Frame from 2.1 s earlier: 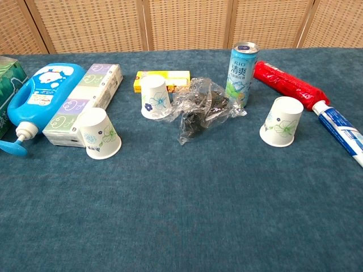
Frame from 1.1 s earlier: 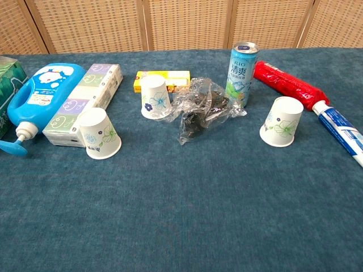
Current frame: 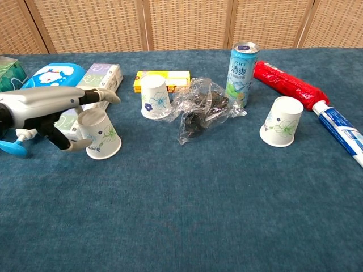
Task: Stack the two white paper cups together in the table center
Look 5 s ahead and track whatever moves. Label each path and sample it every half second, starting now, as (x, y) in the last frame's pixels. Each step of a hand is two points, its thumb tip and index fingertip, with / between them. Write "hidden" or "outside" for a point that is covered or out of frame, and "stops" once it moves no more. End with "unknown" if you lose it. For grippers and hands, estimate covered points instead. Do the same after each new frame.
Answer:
white paper cup with green flower: (99, 134) (99, 135) (99, 136) (101, 122) (115, 63) (136, 61) (147, 71) (152, 82) (155, 92) stops
left robot hand: (92, 142)/(120, 102) (101, 137)/(122, 115) (104, 135)/(117, 124) (107, 118)/(116, 110) (119, 56)/(128, 48) (140, 53)/(147, 47) (152, 63)/(159, 56) (156, 77)/(167, 64) (147, 91)/(165, 62) (150, 96)/(165, 73) (154, 95)/(166, 81)

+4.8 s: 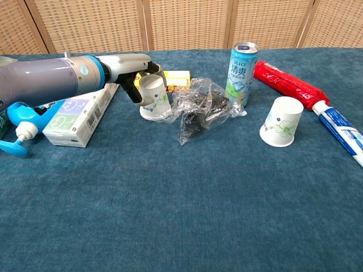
white paper cup with green flower: (154, 96) (156, 84) (156, 74) (177, 106) (193, 131) (194, 144) (194, 148) stops
white paper cup with blue flower: (155, 99) (157, 87) (156, 76) (177, 108) (194, 133) (194, 146) (194, 151) stops
left robot hand: (153, 100)/(165, 86) (155, 88)/(167, 73) (151, 75)/(168, 60) (169, 108)/(193, 91) (187, 132)/(213, 114) (184, 130)/(216, 100) (148, 94)/(183, 53) (68, 58)/(83, 13) outside outside outside
right robot hand: outside outside outside outside outside outside outside outside (349, 123)/(314, 71) (322, 124)/(289, 78) (295, 126)/(264, 87)

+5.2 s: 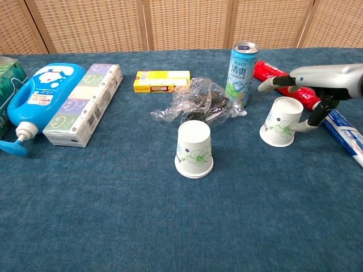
white paper cup with green flower: (282, 122) (282, 122) (289, 127) (293, 122) (272, 111) (248, 104) (229, 104) (212, 106) (207, 109) (205, 113) (200, 116)
right robot hand: (289, 127)/(259, 90) (285, 131)/(261, 110) (285, 129)/(271, 118) (289, 125)/(275, 114) (269, 114)/(253, 104) (244, 106)/(228, 97) (223, 106)/(208, 96) (204, 108)/(191, 99) (197, 112)/(184, 101) (195, 116)/(182, 104) (190, 118)/(176, 106)

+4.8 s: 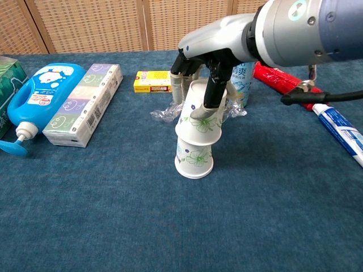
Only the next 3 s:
white paper cup with green flower: (201, 113) (199, 120) (199, 129) (196, 141) (195, 145) stops
right robot hand: (191, 116)/(178, 103) (188, 122)/(175, 110) (188, 133)/(176, 121) (194, 140)/(168, 107) (225, 109)/(195, 65) (293, 70)/(269, 20) (356, 55)/(339, 1)

